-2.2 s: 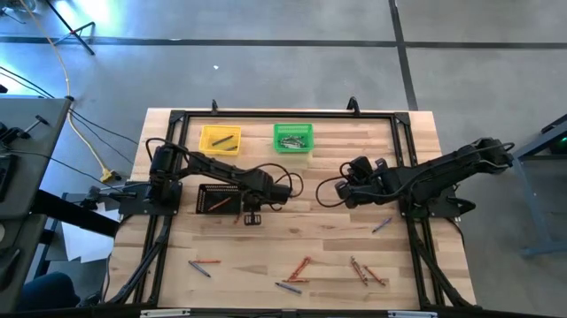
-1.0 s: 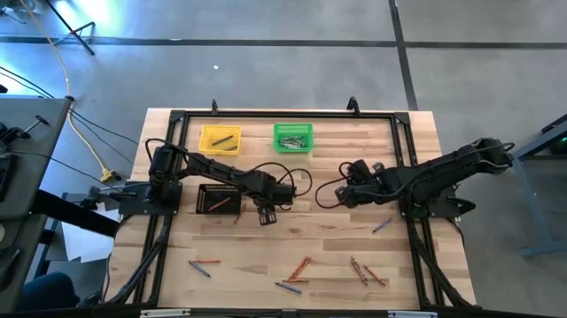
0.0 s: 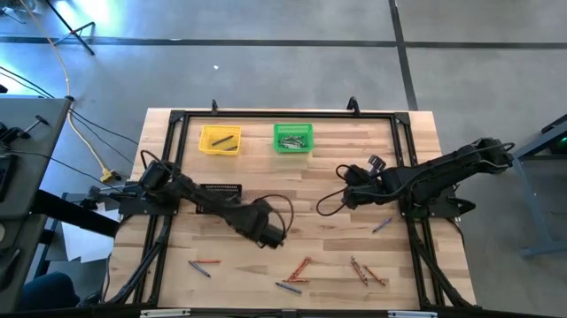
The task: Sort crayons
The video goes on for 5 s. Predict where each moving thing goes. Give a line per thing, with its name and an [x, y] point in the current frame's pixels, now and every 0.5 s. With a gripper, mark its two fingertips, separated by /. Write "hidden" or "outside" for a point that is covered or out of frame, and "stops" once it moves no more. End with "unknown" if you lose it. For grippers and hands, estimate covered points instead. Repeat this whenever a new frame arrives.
robot's left gripper: [247, 215]/[253, 222] [232, 228]/[239, 232] [232, 223]/[240, 227] [233, 220]/[240, 224] [234, 218]/[241, 221] [236, 222]/[240, 223] [238, 224]/[241, 225] [237, 224]/[238, 224] [248, 230]/[248, 230] [235, 208]/[235, 208] [213, 202]/[213, 202]

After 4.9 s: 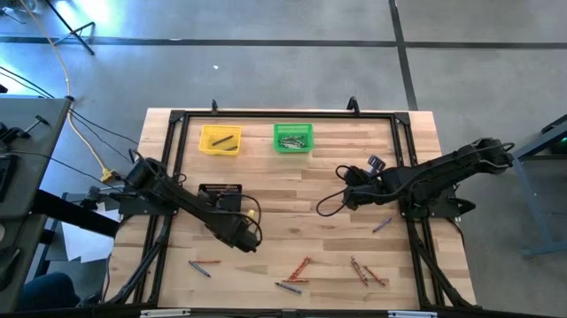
robot's left gripper: [219, 203]/[219, 203] [210, 203]/[210, 203] [209, 202]/[212, 204] [226, 201]/[230, 204] [246, 268]/[248, 272] [214, 294]/[217, 298] [207, 290]/[210, 294] [194, 266]/[193, 271] [202, 270]/[200, 275] stops

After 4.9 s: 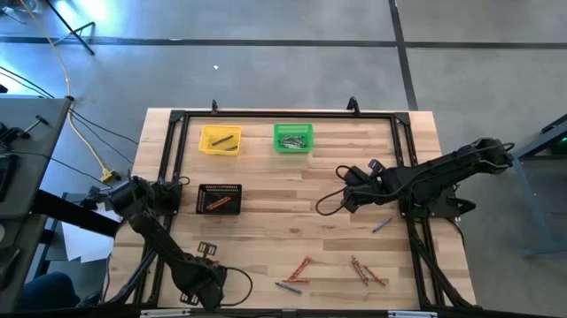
robot's left gripper: [203, 270]/[201, 275] [199, 277]/[199, 277] [228, 284]/[228, 284] [277, 247]/[277, 247] [263, 184]/[263, 184] [247, 148]/[247, 148] [237, 124]/[237, 124] [231, 108]/[231, 108] [224, 111]/[224, 111] [221, 122]/[221, 122] [220, 122]/[222, 123]
robot's right gripper: [351, 183]/[351, 183] [351, 183]/[351, 183] [351, 183]/[351, 183] [351, 183]/[351, 183] [350, 183]/[350, 183] [350, 181]/[350, 181] [349, 168]/[350, 168] [357, 144]/[357, 144] [370, 120]/[370, 120] [381, 111]/[381, 111] [379, 113]/[379, 113]

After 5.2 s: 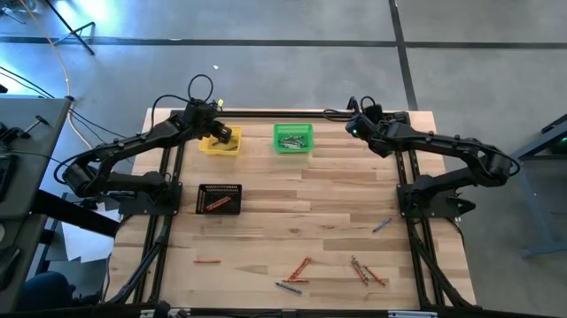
robot's left gripper: [221, 123]/[225, 125] [226, 129]/[230, 131] [216, 127]/[220, 129] [217, 134]/[222, 136] [222, 139]/[226, 141] [244, 161]/[247, 164] [266, 175]/[268, 179] [269, 180]/[270, 184] [268, 181]/[270, 186] [276, 201]/[277, 205] [241, 256]/[241, 259]
robot's right gripper: [378, 114]/[378, 114] [373, 117]/[373, 117] [356, 132]/[356, 132] [350, 139]/[350, 139] [350, 139]/[350, 139] [350, 139]/[351, 139] [345, 130]/[345, 130] [335, 151]/[335, 151] [340, 191]/[340, 191] [332, 200]/[332, 200] [345, 201]/[345, 201]

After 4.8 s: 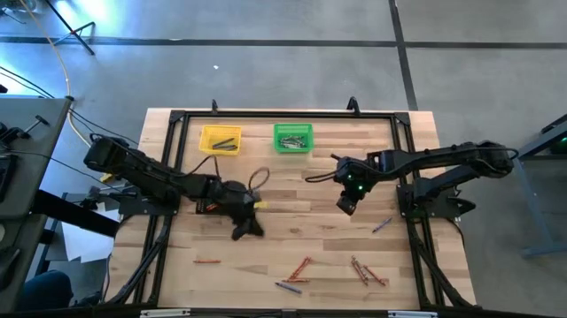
robot's left gripper: [264, 234]/[263, 238] [219, 274]/[219, 277] [208, 272]/[208, 273] [215, 269]/[215, 271] [214, 267]/[215, 273] [214, 264]/[212, 271] [215, 259]/[214, 266] [212, 250]/[211, 258] [212, 253]/[212, 253] [223, 250]/[223, 250] [227, 199]/[227, 199]
robot's right gripper: [341, 205]/[341, 205] [346, 199]/[346, 199] [346, 196]/[346, 196] [346, 196]/[346, 196] [345, 194]/[345, 194] [344, 194]/[344, 194] [342, 194]/[342, 194] stops

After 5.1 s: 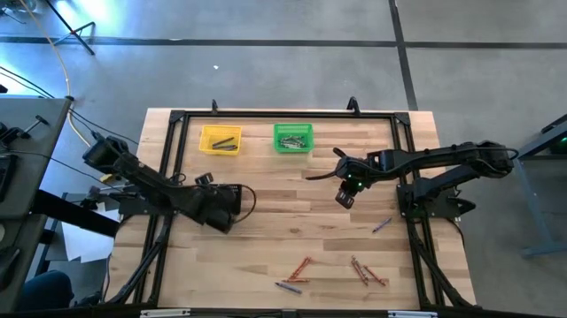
robot's left gripper: [225, 197]/[225, 197] [222, 195]/[224, 199] [235, 186]/[237, 192] [264, 188]/[266, 194] [264, 185]/[266, 191] [263, 185]/[264, 191] stops
robot's right gripper: [341, 190]/[341, 190] [341, 190]/[341, 190] [342, 190]/[342, 190] [372, 195]/[372, 195] [381, 213]/[382, 211] [382, 218]/[384, 212] [381, 222]/[382, 216] [382, 229]/[382, 223] [385, 226]/[385, 221] stops

